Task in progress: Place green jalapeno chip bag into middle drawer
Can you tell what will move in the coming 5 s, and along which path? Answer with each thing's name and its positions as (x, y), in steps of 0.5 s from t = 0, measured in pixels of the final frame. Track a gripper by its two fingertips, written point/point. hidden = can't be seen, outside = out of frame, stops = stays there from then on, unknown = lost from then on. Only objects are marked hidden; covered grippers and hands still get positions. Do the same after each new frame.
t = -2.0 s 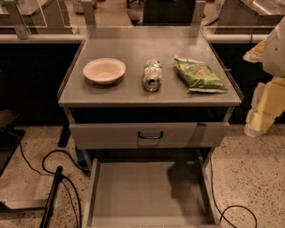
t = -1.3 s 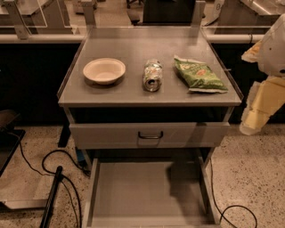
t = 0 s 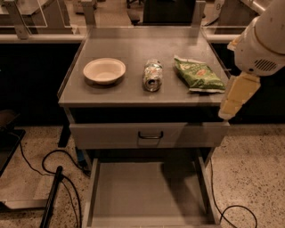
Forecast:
green jalapeno chip bag: (199, 76) (199, 76) (199, 76) (199, 76) (199, 76) (199, 76) (199, 76) (199, 75) (199, 75) (199, 69) (199, 66)
robot gripper: (224, 116)/(229, 46) (218, 108)/(223, 46) (212, 102)/(219, 46) (205, 96)/(214, 45) (200, 94)/(210, 47) (200, 94)/(209, 51) (205, 93)/(212, 53) (206, 93)/(213, 56) (207, 93)/(214, 58) (208, 83)/(210, 67) (208, 79)/(209, 69)

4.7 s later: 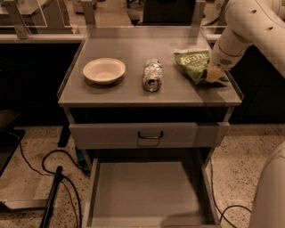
green jalapeno chip bag: (199, 67) (199, 66) (199, 65) (201, 57) (208, 58) (217, 62) (226, 66) (236, 78) (239, 81) (230, 105) (216, 124)
robot gripper: (208, 79)/(209, 70) (207, 78)/(208, 69) (206, 77)/(207, 68) (210, 70)/(210, 61) (218, 70)/(218, 60) (228, 73)/(229, 63) (238, 77)/(239, 66) (251, 89)/(251, 77) (254, 93)/(254, 80) (247, 119)/(247, 106) (234, 138)/(233, 125)

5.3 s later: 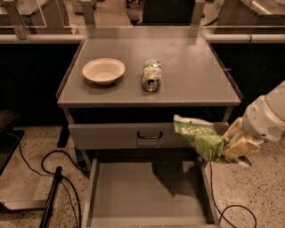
green jalapeno chip bag: (207, 141) (190, 162) (185, 169) (178, 173) (160, 182) (160, 182) (158, 184) (158, 186) (156, 188) (152, 191) (150, 191)
robot gripper: (225, 154)/(225, 142) (206, 173)/(206, 162) (200, 179)/(200, 168) (192, 184)/(192, 173) (171, 191)/(171, 182) (169, 192)/(170, 183) (166, 195)/(168, 186) (165, 196)/(167, 187) (162, 197)/(164, 189) (157, 200)/(159, 192) (155, 200)/(157, 192)

